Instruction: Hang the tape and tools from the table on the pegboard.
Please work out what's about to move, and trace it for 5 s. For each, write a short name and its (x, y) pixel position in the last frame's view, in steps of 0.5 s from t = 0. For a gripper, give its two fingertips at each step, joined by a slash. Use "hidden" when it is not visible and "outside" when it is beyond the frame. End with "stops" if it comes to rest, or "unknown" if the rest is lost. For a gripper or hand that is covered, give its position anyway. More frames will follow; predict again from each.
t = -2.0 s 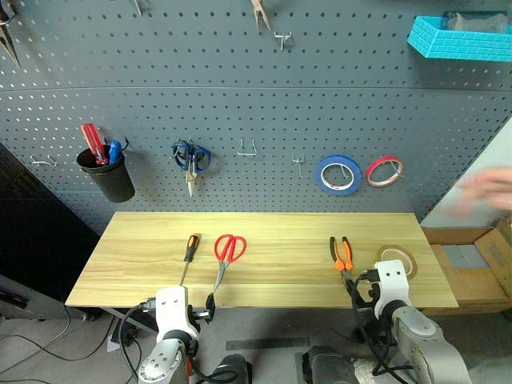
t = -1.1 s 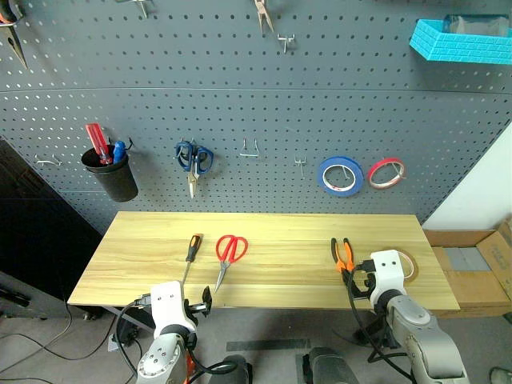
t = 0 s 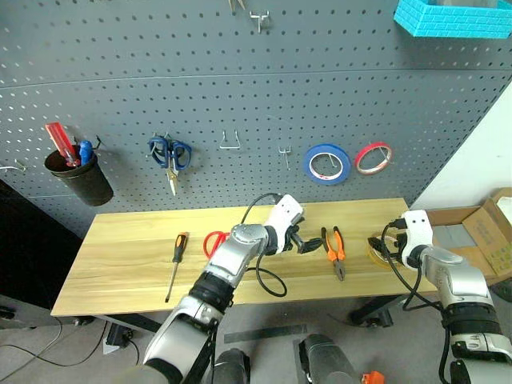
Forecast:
yellow tape roll: (387, 250) (389, 237) (387, 236) (379, 237) (317, 195) (297, 166) (294, 174) (297, 175) (296, 164) (290, 161) (289, 157)
orange and black pliers: (334, 252) (334, 239) (336, 238) (335, 237) (333, 251) (339, 259) (340, 260) (341, 258) (341, 251) (338, 248) (337, 245)
red-handled scissors: (216, 254) (211, 244) (213, 242) (211, 244) (219, 254) (226, 257) (226, 258) (227, 256) (225, 250) (219, 250) (218, 246)
orange and black screwdriver: (176, 262) (167, 255) (169, 253) (167, 254) (178, 261) (185, 261) (185, 261) (186, 259) (184, 254) (179, 256) (178, 253)
left gripper: (299, 218)/(323, 241) (306, 218)/(326, 244) (310, 221)/(330, 248) (306, 229)/(322, 256) (237, 242)/(265, 258) (226, 212)/(257, 226) (237, 203)/(267, 215) (242, 217)/(270, 233) (243, 236)/(263, 265) stops
right gripper: (368, 239)/(402, 236) (356, 242)/(390, 237) (362, 240)/(388, 237) (369, 246)/(379, 242) (298, 214)/(305, 207) (281, 187)/(287, 179) (280, 195)/(291, 184) (286, 209)/(317, 193) (310, 225)/(340, 220) (324, 222)/(352, 219) (323, 226)/(348, 224)

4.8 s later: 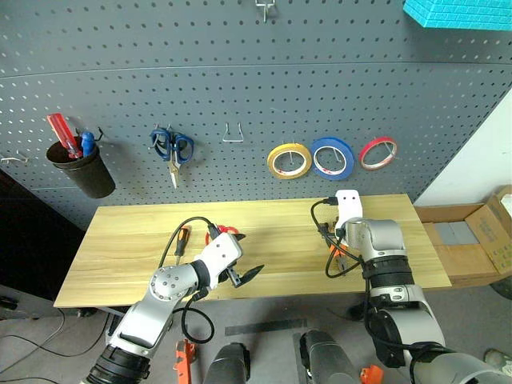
yellow tape roll: (289, 161) (289, 151) (291, 145) (292, 144) (294, 152) hidden (296, 154) (297, 151) (300, 148) (305, 147) (312, 146)
orange and black pliers: (337, 248) (338, 241) (339, 237) (330, 236) (286, 185) (230, 104) (226, 97) (232, 76) (248, 56) (255, 59) (252, 70)
red-handled scissors: (219, 250) (217, 242) (216, 237) (216, 236) (219, 240) (222, 246) (220, 241) (219, 237) (220, 235) (222, 233) (225, 229)
orange and black screwdriver: (179, 256) (175, 249) (173, 245) (173, 244) hidden hidden (178, 244) (177, 243) (178, 241) (181, 237) (183, 232)
left gripper: (246, 235)/(265, 266) (244, 234)/(264, 264) (245, 233)/(265, 264) (249, 236)/(269, 268) (231, 217)/(259, 243) (198, 179)/(236, 197) (193, 154)/(231, 167) (201, 148)/(238, 162) (203, 145)/(238, 163) (185, 143)/(222, 161) (158, 143)/(198, 161)
right gripper: (322, 226)/(348, 223) (325, 227)/(348, 224) (330, 227)/(347, 225) (318, 229)/(332, 224) (268, 181)/(288, 170) (207, 100)/(238, 83) (203, 92)/(233, 78) (210, 69)/(239, 60) (228, 44)/(261, 38) (235, 47)/(271, 40) (232, 61)/(268, 51)

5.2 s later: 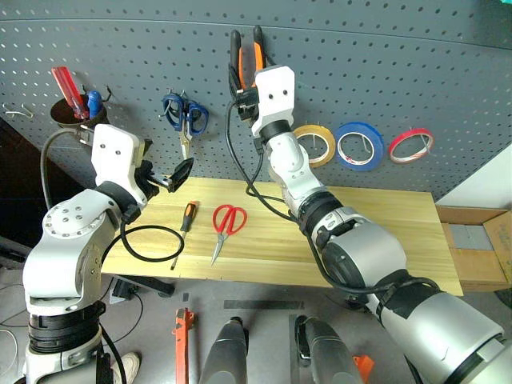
yellow tape roll: (313, 146) (308, 144) (297, 149) (276, 151) (278, 151) (277, 151) (277, 153) (283, 160) (287, 165) stops
orange and black pliers: (249, 74) (247, 95) (238, 106) (217, 114) (219, 113) (217, 113) (217, 115) (228, 124) (234, 129) stops
red-handled scissors: (226, 229) (223, 230) (219, 235) (208, 242) (210, 241) (206, 240) (201, 234) (184, 203) (174, 178) (174, 167) (176, 165)
orange and black screwdriver: (184, 231) (182, 232) hidden (166, 249) (168, 248) (166, 248) (167, 249) (174, 251) (177, 253) stops
left gripper: (152, 140)/(193, 158) (159, 135)/(201, 150) (190, 182)/(230, 186) (190, 246)/(228, 247) (191, 251)/(226, 254) (196, 250)/(212, 251) (194, 245)/(200, 246) (174, 220)/(181, 222) (164, 198)/(172, 199) (164, 187)/(173, 188) (165, 194)/(177, 196)
right gripper: (230, 65)/(265, 55) (227, 142)/(262, 122) (259, 177)/(292, 146) (267, 258)/(280, 219) (259, 267)/(270, 229) (264, 265)/(274, 229) (266, 255)/(278, 220) (264, 220)/(283, 183) (258, 198)/(279, 161) (256, 192)/(278, 157) (250, 201)/(271, 166)

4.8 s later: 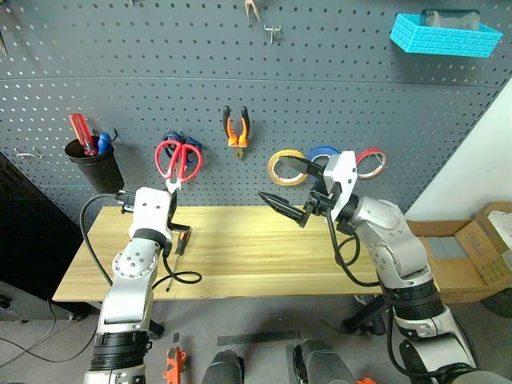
yellow tape roll: (288, 167) (290, 162) (292, 156) (291, 147) (288, 140) (287, 138) (290, 147) (300, 159) (301, 158) (297, 152) (297, 149)
orange and black pliers: (237, 131) (236, 124) (234, 116) (228, 104) (220, 94) (218, 93) (227, 104) (244, 118) (244, 117) (237, 110) (235, 105)
red-handled scissors: (177, 169) (175, 160) (173, 150) (158, 141) (143, 136) (145, 134) (159, 140) (181, 146) (176, 145) (165, 142) (163, 139)
orange and black screwdriver: (178, 254) (177, 251) (177, 248) (172, 244) (167, 240) (165, 239) (151, 209) (75, 97) (45, 34) (54, 52) (54, 85)
left gripper: (168, 188)/(176, 190) (159, 204)/(179, 206) (151, 220)/(183, 223) (150, 227)/(188, 229) (160, 225)/(184, 226) (164, 225)/(175, 225) (147, 198)/(159, 199) (67, 88)/(83, 90) (36, 16)/(52, 16) (41, 27)/(61, 25) (33, 55)/(60, 52)
right gripper: (258, 192)/(279, 158) (239, 216)/(258, 179) (220, 239)/(236, 201) (211, 254)/(226, 215) (213, 253)/(228, 215) (211, 249)/(226, 210) (216, 219)/(237, 183) (193, 167)/(224, 134) (189, 148)/(221, 117) (201, 154)/(230, 124) (205, 160)/(233, 130)

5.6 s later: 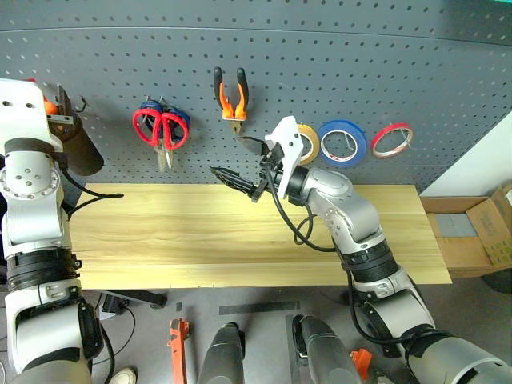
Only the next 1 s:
yellow tape roll: (297, 145) (291, 158) (282, 175)
orange and black pliers: (233, 100) (233, 118) (233, 142)
red-handled scissors: (161, 134) (171, 149) (174, 170)
orange and black screwdriver: (54, 124) (78, 140) (98, 162)
left gripper: (24, 90)/(59, 86) (111, 143)/(154, 142) (194, 202)/(238, 204)
right gripper: (210, 168)/(237, 138) (245, 185)/(276, 161) (287, 209)/(324, 196)

